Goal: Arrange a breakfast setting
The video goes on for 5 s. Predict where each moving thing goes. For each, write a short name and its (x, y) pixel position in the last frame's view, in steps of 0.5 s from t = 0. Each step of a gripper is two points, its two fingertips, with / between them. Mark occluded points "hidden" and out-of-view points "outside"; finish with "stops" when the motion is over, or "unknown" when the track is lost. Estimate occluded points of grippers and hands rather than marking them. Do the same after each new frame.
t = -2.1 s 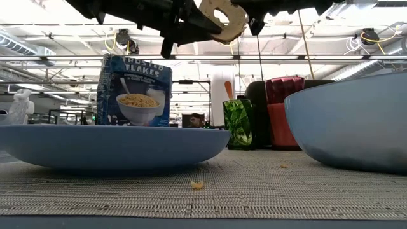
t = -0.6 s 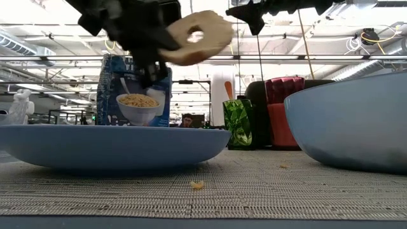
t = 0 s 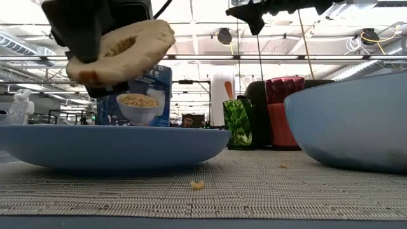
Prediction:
bagel half: (121, 53) (128, 91) (131, 110) (132, 125) hidden hidden hidden hidden hidden hidden hidden
robot's left gripper: (94, 74)/(90, 65) (99, 112)/(96, 106) (102, 139)/(99, 128) (103, 144)/(97, 122) (89, 151)/(81, 126) (91, 114)/(87, 78) (28, 58)/(18, 17) outside outside outside outside

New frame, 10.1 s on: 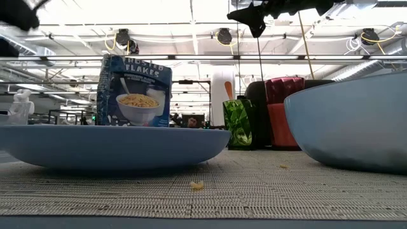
brown chocolate muffin: hidden (41, 10) (141, 9) (204, 11) (190, 52) (178, 90) (180, 113) (181, 123) stops
robot's left gripper: outside (65, 20)/outside (163, 13)/outside (207, 4)/outside (187, 56)/(195, 38) (180, 91)/(189, 79) (184, 117)/(194, 108) (182, 126)/(193, 118) stops

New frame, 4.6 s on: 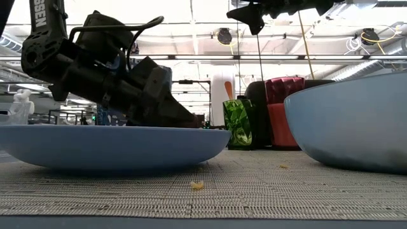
robot's left gripper: (182, 126)/(192, 118) (182, 126)/(192, 119) (183, 125)/(193, 116) (182, 125)/(192, 119) (182, 125)/(192, 119) (182, 126)/(192, 119) (180, 127)/(194, 118) (185, 115)/(198, 104) (190, 97)/(202, 81) (199, 72)/(211, 46) (216, 37)/(220, 1)

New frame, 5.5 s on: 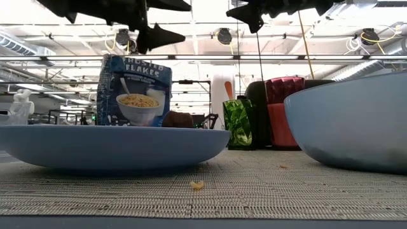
orange-handled spoon: (236, 113) (236, 113) (236, 113) (236, 113) (236, 113) (236, 113) (237, 111) (237, 109) (238, 88) (239, 55) (233, 32)
robot's left gripper: (186, 39)/(191, 10) (180, 42)/(185, 14) (179, 43)/(185, 16) (179, 43)/(185, 17) (179, 44)/(185, 17) (179, 44)/(185, 18) (179, 44)/(185, 18) (179, 44)/(185, 18) (179, 44)/(185, 18) (179, 44)/(185, 18) (179, 43)/(187, 5)
robot's right gripper: outside/(229, 13) (227, 3)/(226, 20) (229, 38)/(232, 50) (221, 68)/(223, 77) (224, 76)/(226, 84) (226, 79)/(227, 85) (227, 82)/(227, 84) (227, 82)/(227, 83) (230, 66)/(230, 67) (241, 30)/(241, 30) (244, 3)/(244, 3)

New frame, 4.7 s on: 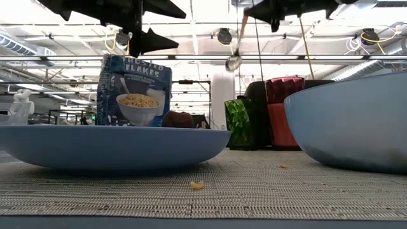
orange-handled spoon: (239, 41) (224, 24) (198, 11) (183, 7) (178, 5) (172, 3) (171, 3) (171, 3) (171, 4) (168, 7) (156, 9)
robot's left gripper: (178, 45)/(185, 16) (182, 34)/outside outside (185, 3)/outside (184, 4)/outside outside outside outside outside (181, 6)/outside (180, 5)/outside
robot's right gripper: (245, 13)/(245, 14) outside outside outside outside outside outside outside outside outside (198, 7)/(198, 7)

